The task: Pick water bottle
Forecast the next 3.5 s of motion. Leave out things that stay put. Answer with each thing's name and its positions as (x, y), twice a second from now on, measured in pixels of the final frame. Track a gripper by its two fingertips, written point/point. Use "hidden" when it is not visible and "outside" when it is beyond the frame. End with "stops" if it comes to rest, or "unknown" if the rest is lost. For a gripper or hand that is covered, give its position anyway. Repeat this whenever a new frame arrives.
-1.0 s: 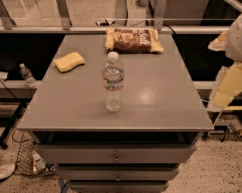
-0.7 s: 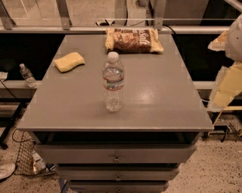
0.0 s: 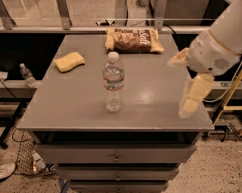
clear plastic water bottle: (113, 82) (113, 82) (113, 82) (113, 82) (113, 82) (111, 84) (110, 73) (110, 63)
robot gripper: (168, 64)/(183, 116) (140, 69)/(159, 115) (124, 67)/(144, 110) (114, 67)/(132, 107) (109, 68)/(121, 105) (105, 75)/(109, 93) (104, 65)/(107, 82) (104, 56)/(107, 72)

